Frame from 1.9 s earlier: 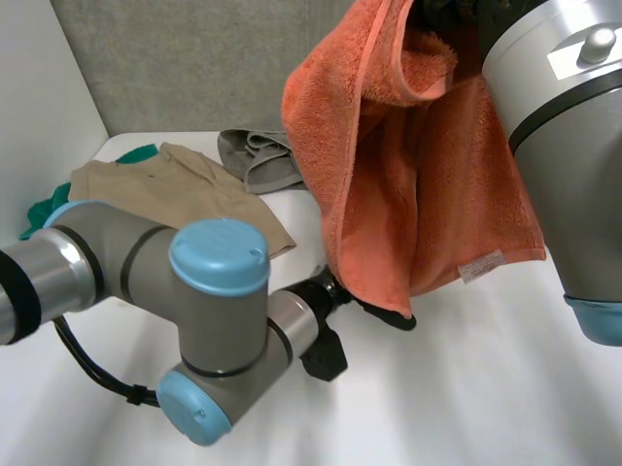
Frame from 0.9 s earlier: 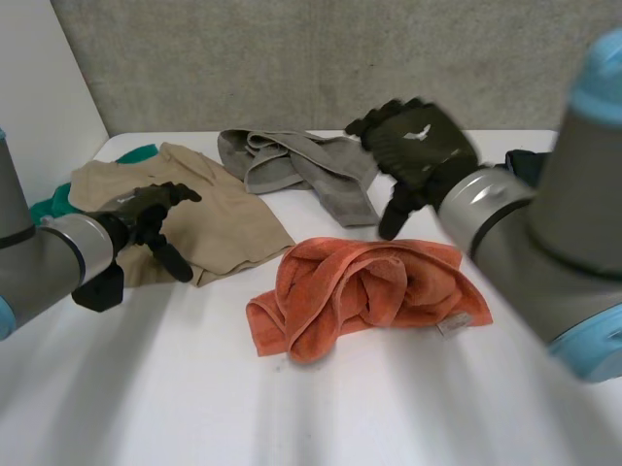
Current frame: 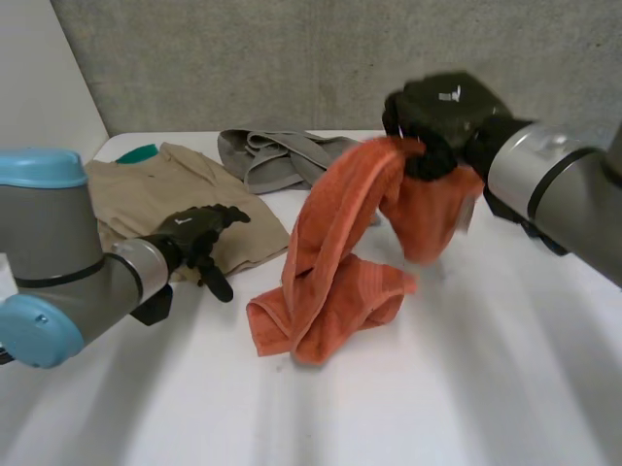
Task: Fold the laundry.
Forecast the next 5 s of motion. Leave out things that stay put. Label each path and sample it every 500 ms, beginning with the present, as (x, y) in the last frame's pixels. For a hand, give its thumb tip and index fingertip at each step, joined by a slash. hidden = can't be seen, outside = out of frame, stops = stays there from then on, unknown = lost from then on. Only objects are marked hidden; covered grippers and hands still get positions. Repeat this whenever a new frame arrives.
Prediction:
orange towel: (355, 248) (374, 184) (316, 199) (287, 209) (345, 267) (350, 240) (351, 226) (334, 266) (321, 298) stops
tan garment: (178, 214) (178, 214) (178, 214) (178, 214) (178, 214) (178, 214) (178, 214) (178, 214) (169, 211) (124, 198) (103, 200)
left robot hand: (227, 298)/(249, 219) (277, 325)/(294, 262) (128, 144)/(129, 120) (155, 155)/(161, 132) (192, 235)/(201, 213) (177, 207)/(185, 184) (171, 189)/(181, 162) (200, 215)/(225, 165) (207, 226)/(241, 163) (125, 182)/(141, 143) (95, 187)/(110, 144)
right robot hand: (410, 171)/(394, 138) (402, 41)/(408, 15) (473, 156)/(455, 123) (420, 197)/(395, 163) (448, 277)/(407, 201) (486, 203)/(463, 156) (512, 158)/(500, 131) (490, 230)/(460, 183) (470, 290)/(426, 226) (464, 297)/(420, 234) (472, 289)/(427, 222)

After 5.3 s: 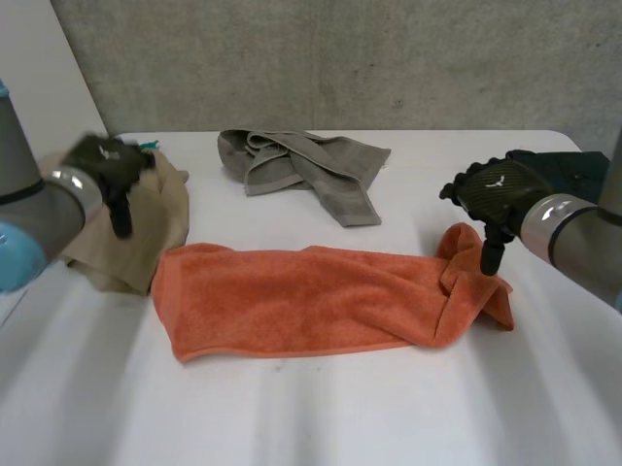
orange towel: (321, 298) (321, 298) (321, 298) (321, 298) (329, 292) (332, 279) (326, 255) (320, 224) (316, 205) (320, 222) (335, 303)
left robot hand: (124, 235)/(153, 163) (148, 278)/(179, 209) (171, 322)/(205, 255) (191, 362)/(224, 305) (176, 317)/(193, 287) (162, 252)/(174, 231) (158, 236)/(169, 215) (155, 240)/(163, 218) (143, 246)/(152, 222) (122, 272)/(135, 248) (111, 351)/(131, 330)
right robot hand: (488, 272)/(442, 196) (488, 277)/(450, 218) (487, 282)/(458, 239) (487, 285)/(465, 256) (491, 276)/(472, 250) (495, 265)/(473, 241) (494, 259)/(473, 238) (491, 257)/(478, 239) (498, 256)/(489, 239) (529, 266)/(516, 251) (589, 313)/(569, 302)

